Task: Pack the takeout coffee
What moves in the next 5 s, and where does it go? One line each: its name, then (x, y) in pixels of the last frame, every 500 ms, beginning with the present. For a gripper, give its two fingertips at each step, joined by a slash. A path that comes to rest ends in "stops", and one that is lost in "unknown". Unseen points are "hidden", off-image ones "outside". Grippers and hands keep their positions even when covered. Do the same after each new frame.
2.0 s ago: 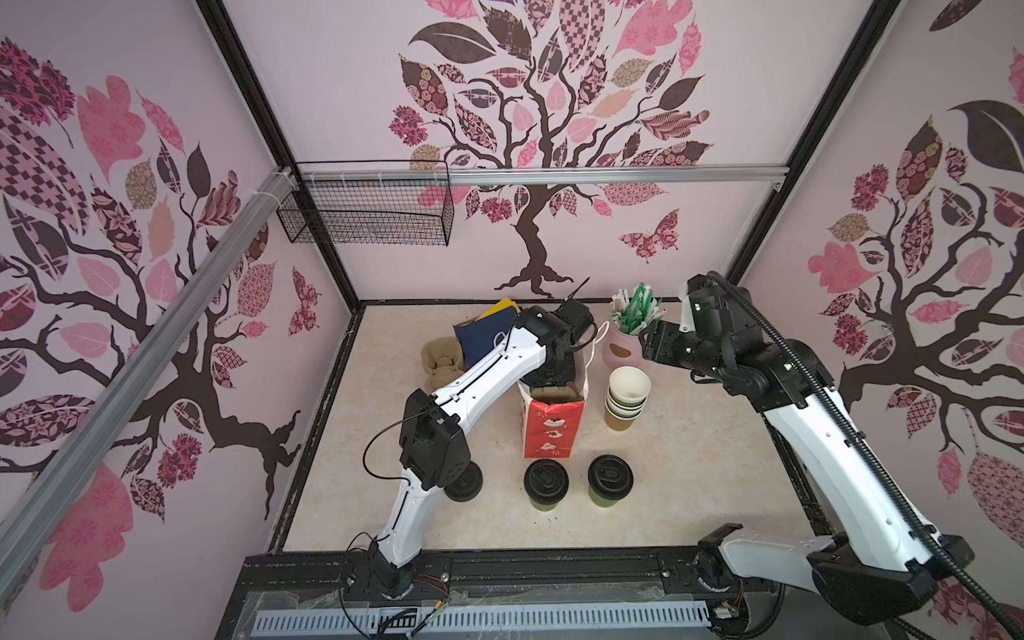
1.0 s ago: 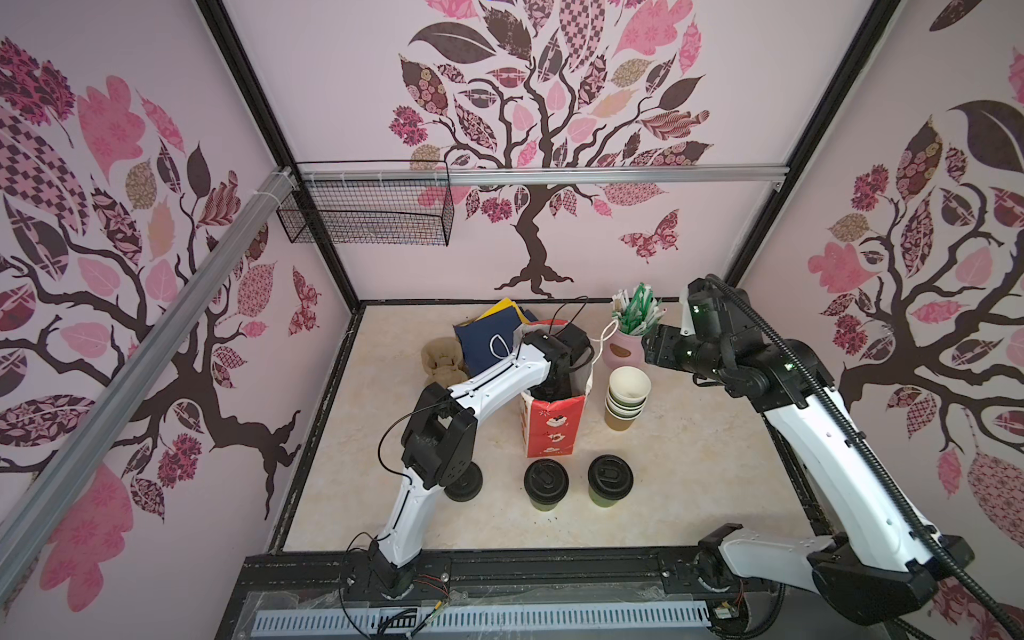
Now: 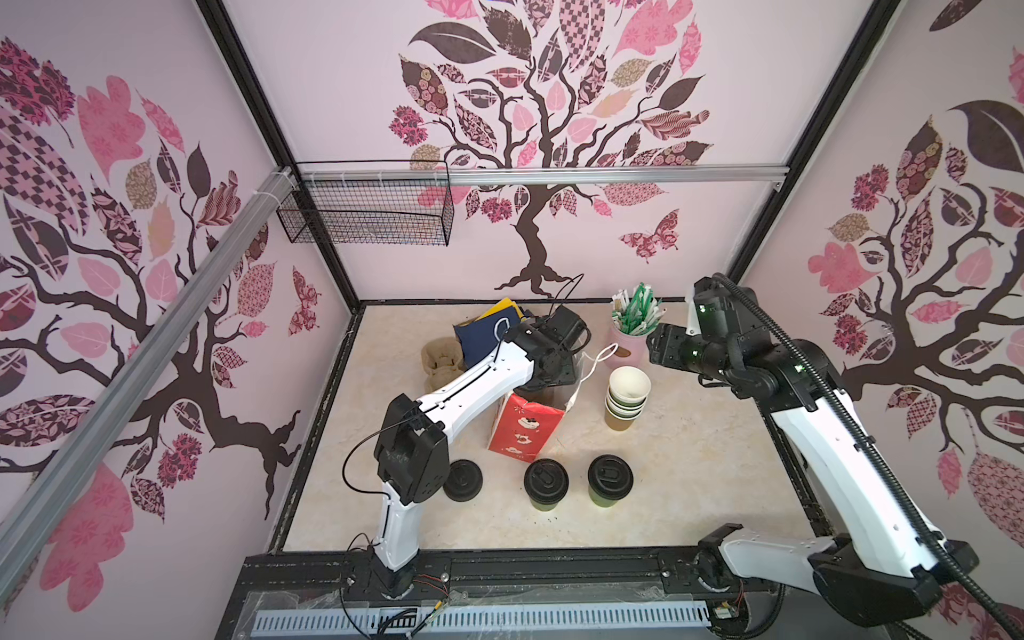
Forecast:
red and white paper bag: (533, 400) (529, 400) (521, 397) (518, 395) (520, 393) (523, 392) (532, 391) (552, 384) stops
brown cardboard cup carrier: (536, 397) (532, 397) (525, 397) (523, 397) (523, 397) (525, 396) (533, 394) (549, 387) stops
robot's left gripper: (542, 376)/(564, 373) (545, 374)/(561, 372) (542, 347)/(560, 346) (476, 304)/(509, 299) (454, 361)/(489, 349) (476, 366)/(493, 358) (498, 362)/(507, 357) (512, 361)/(523, 354) (494, 368)/(522, 353) (489, 361)/(517, 348) (488, 370)/(515, 357)
robot's right gripper: (648, 339)/(679, 345) (646, 340)/(677, 346) (634, 343)/(664, 349) (610, 340)/(639, 346) (562, 360)/(589, 365) (548, 372)/(566, 375) (563, 359)/(563, 359) (582, 349)/(586, 349) (583, 341)/(612, 341) (615, 433)/(648, 429) (602, 477)/(641, 475)

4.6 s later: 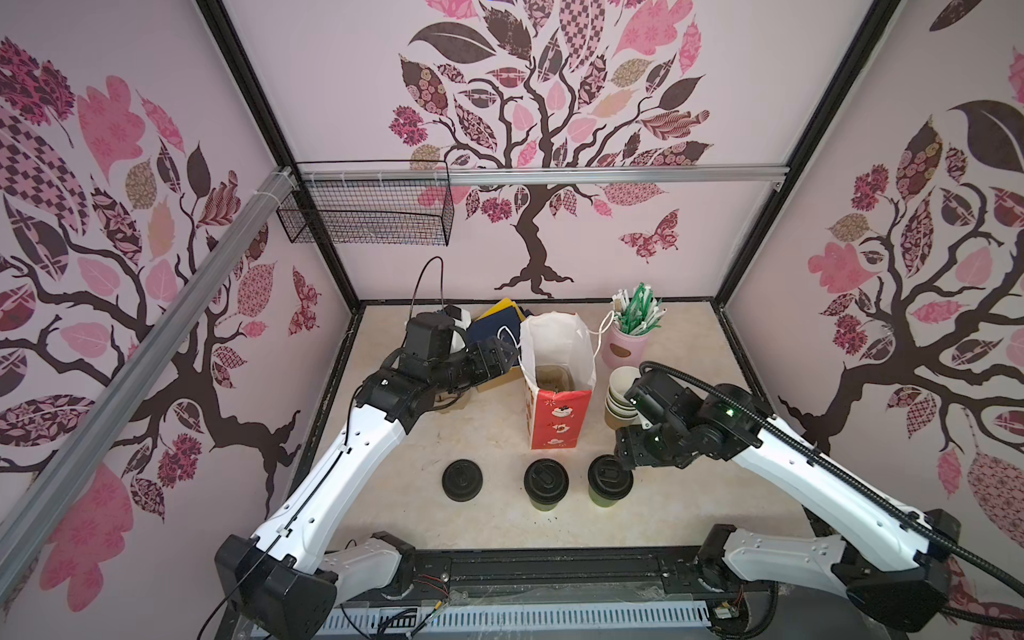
green cup with black lid: (610, 480) (610, 480) (610, 480) (610, 480) (610, 480) (610, 480) (610, 480) (610, 480) (610, 480) (618, 479) (635, 476)
robot's right gripper: (615, 456)/(650, 453) (601, 479)/(639, 477) (598, 484)/(637, 478) (594, 479)/(629, 472) (593, 477)/(627, 470) (591, 475)/(626, 468) (593, 476)/(628, 470) (593, 478)/(628, 471) (594, 478)/(627, 472) (603, 481)/(634, 475) (622, 476)/(655, 469)

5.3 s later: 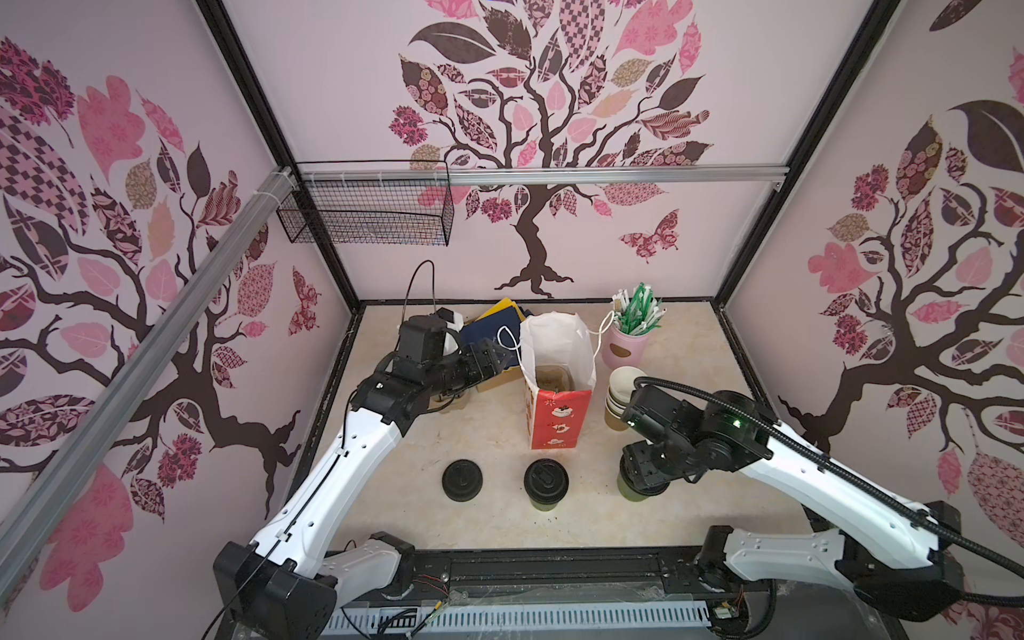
green cup with black lid: (642, 474) (630, 453) (606, 409) (584, 362) (570, 352) (558, 366) (554, 379) (552, 385) stops
robot's left gripper: (483, 367)/(509, 353) (492, 362)/(520, 350) (508, 365)/(528, 358) (522, 361)/(527, 359) (524, 361)/(525, 360) (521, 372)/(521, 372) (517, 377)/(517, 377) stops
robot's right gripper: (628, 471)/(661, 462) (627, 459)/(658, 444) (605, 413)/(637, 397) (583, 356)/(615, 345) (560, 349)/(592, 338) (546, 365)/(577, 355) (540, 380)/(570, 374) (536, 384)/(566, 380) (534, 389)/(563, 384) stops

